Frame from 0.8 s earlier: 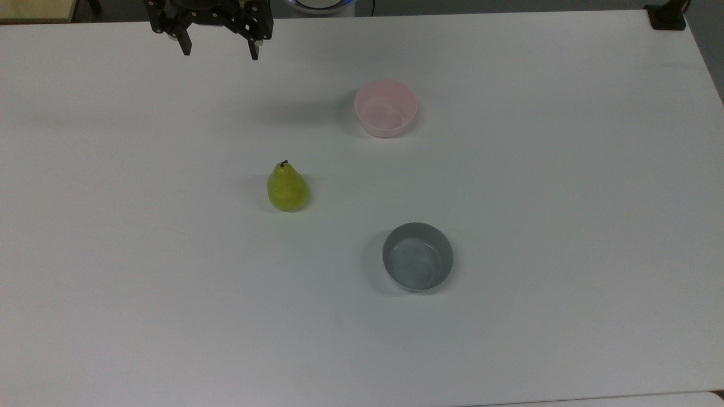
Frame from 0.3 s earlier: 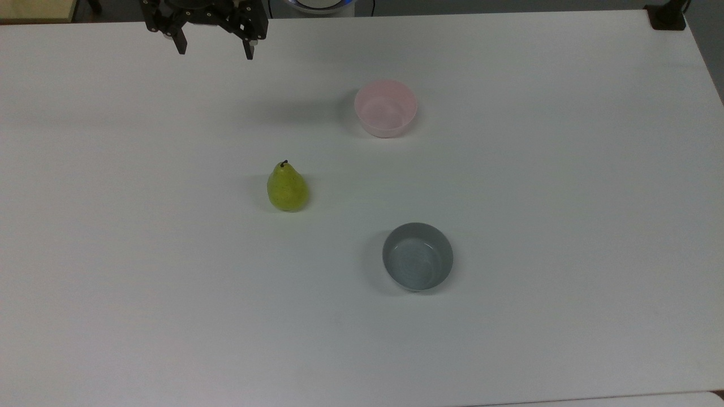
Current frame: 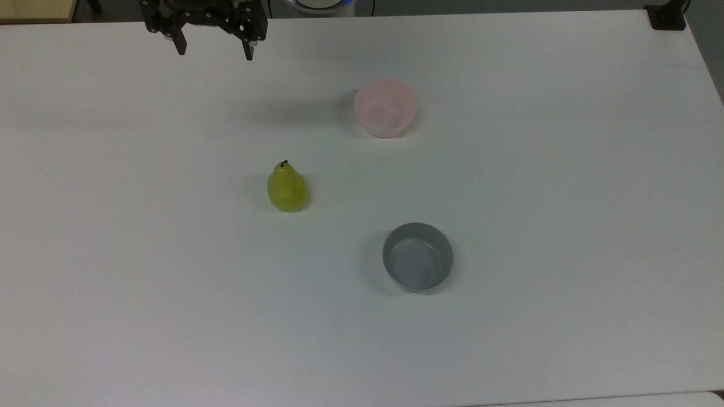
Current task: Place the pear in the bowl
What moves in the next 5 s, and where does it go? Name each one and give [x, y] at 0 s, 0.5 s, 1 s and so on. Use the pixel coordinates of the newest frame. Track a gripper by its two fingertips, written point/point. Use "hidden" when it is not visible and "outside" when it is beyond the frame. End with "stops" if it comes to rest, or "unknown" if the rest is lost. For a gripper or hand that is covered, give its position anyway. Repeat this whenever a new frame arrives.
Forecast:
green pear: [287, 188] [287, 188] [287, 188] [287, 188] [287, 188] [287, 188] [287, 188] [287, 188] [287, 187] [283, 178] [279, 138]
gripper: [188, 52]/[248, 56] [188, 53]/[248, 58] [190, 56]/[249, 61] [212, 77]/[270, 80] [246, 108]/[304, 108] [255, 155]/[309, 153] [267, 176]/[317, 173] [266, 188]/[313, 183] [271, 191]/[306, 185] [264, 182]/[300, 176] [241, 121]/[282, 117]

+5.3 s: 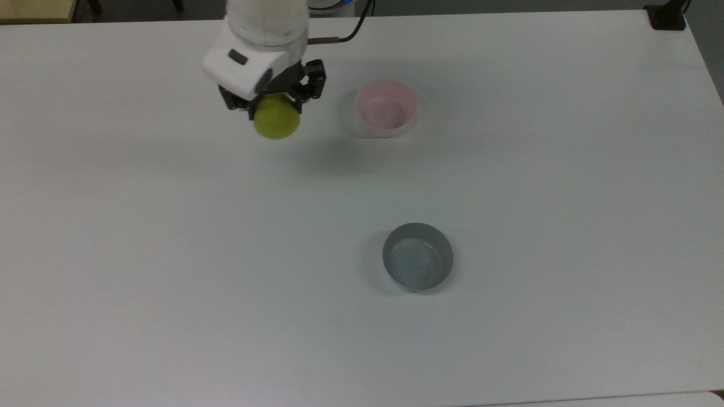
green pear: [276, 113] [347, 84] [368, 57] [382, 68] [391, 88] [395, 100] [391, 105] stops
gripper: [254, 114]/[296, 109] [324, 85]/[364, 75] [345, 60]/[383, 47] [360, 74]/[393, 60] [374, 96]/[404, 82] [377, 109]/[405, 96] [375, 113]/[405, 99] [372, 106]/[413, 91] [362, 63]/[411, 48] [296, 51]/[353, 44] [205, 48]/[263, 50]

